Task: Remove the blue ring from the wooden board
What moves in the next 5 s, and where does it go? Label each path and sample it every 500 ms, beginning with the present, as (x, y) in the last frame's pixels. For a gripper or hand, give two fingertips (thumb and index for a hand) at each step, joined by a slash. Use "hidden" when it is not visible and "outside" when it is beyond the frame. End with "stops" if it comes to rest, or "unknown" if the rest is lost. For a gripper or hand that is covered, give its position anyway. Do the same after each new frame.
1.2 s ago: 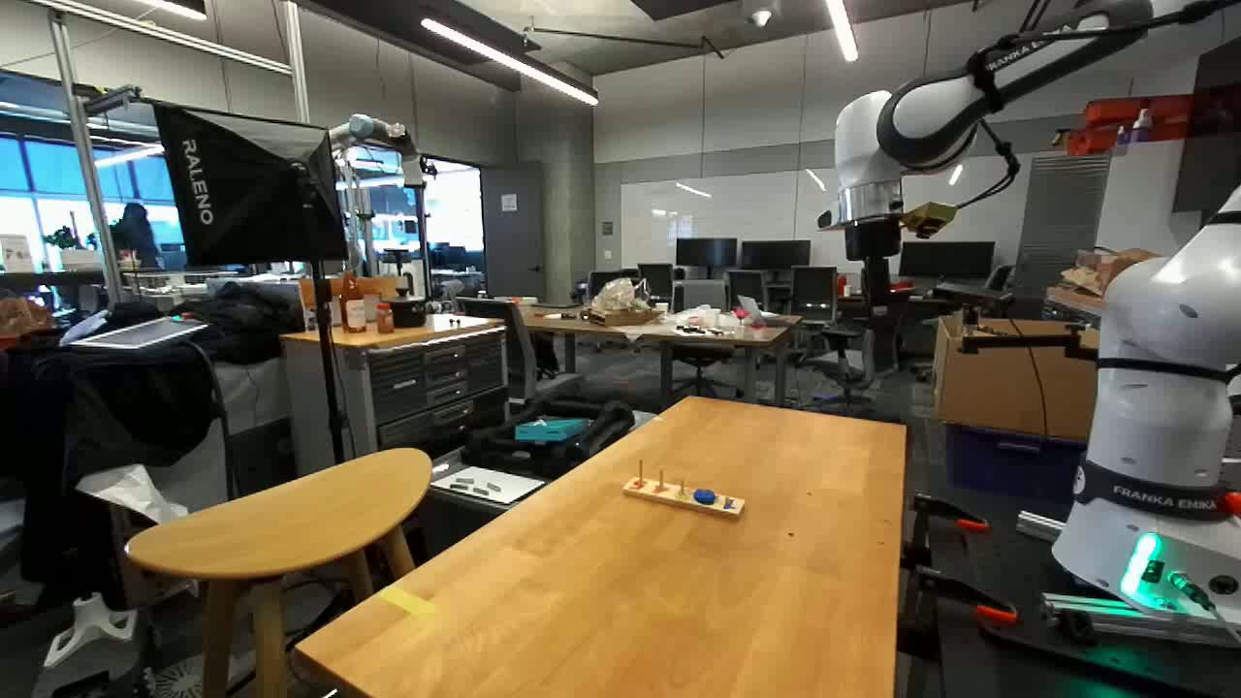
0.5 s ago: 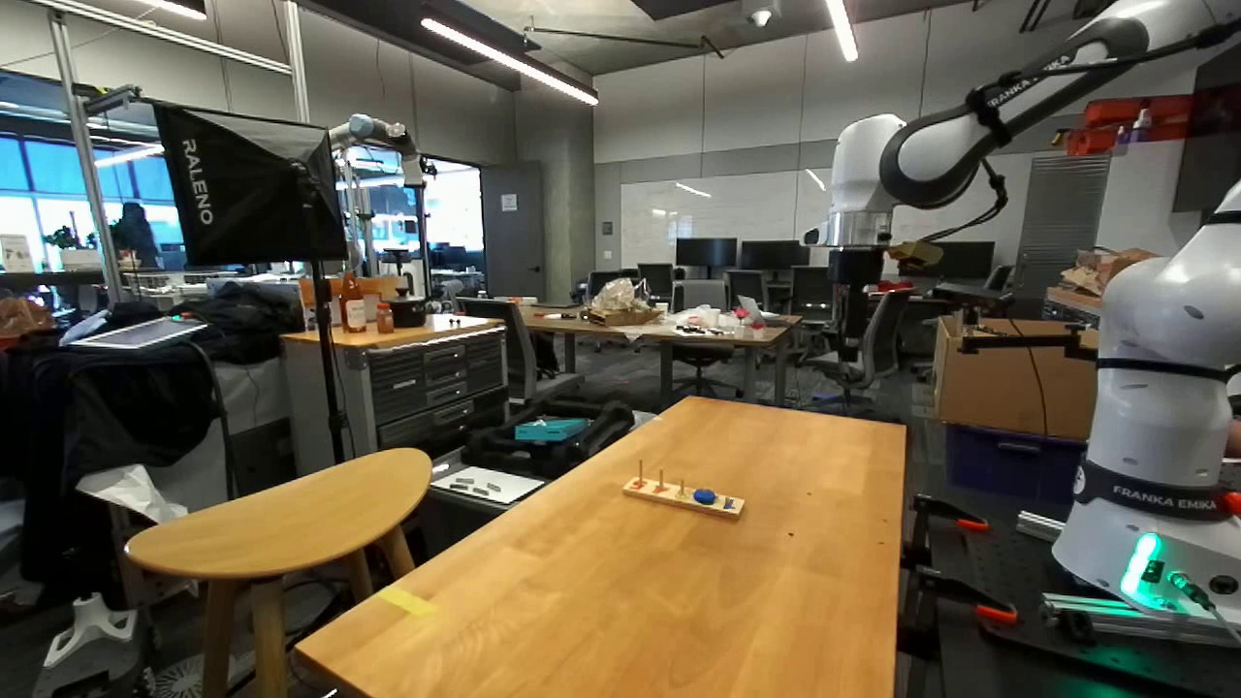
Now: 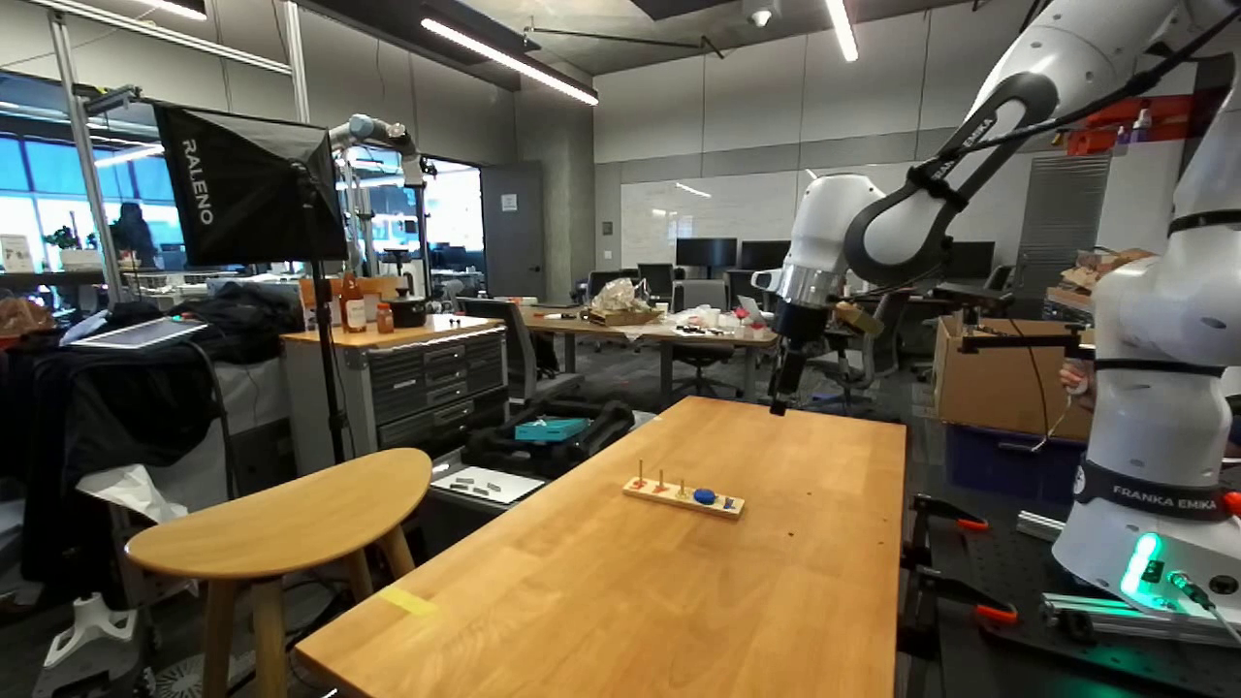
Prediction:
blue ring: (704, 496) (704, 496) (704, 496) (704, 496) (704, 496) (704, 496) (702, 498) (691, 478) (699, 461) (717, 473) (721, 481)
operator's hand: (1074, 361)/(1059, 372) (1056, 375)/(1033, 385) (1055, 382)/(1033, 391) (1055, 389)/(1033, 397) (1050, 394)/(1027, 402) (1049, 392)/(1026, 402) (1052, 387)/(1029, 396) (1068, 385)/(1045, 392) (1073, 409)/(1050, 417) (1076, 394)/(1055, 401) outside
gripper: (772, 397)/(776, 414) (728, 436)/(723, 456) (710, 461)/(698, 482) (715, 476)/(702, 498) (716, 481)/(701, 504) (710, 486)/(697, 507) (703, 494)/(696, 504) (695, 483)/(688, 493) (697, 449)/(689, 458) (725, 469)/(718, 479) (709, 452)/(695, 469)

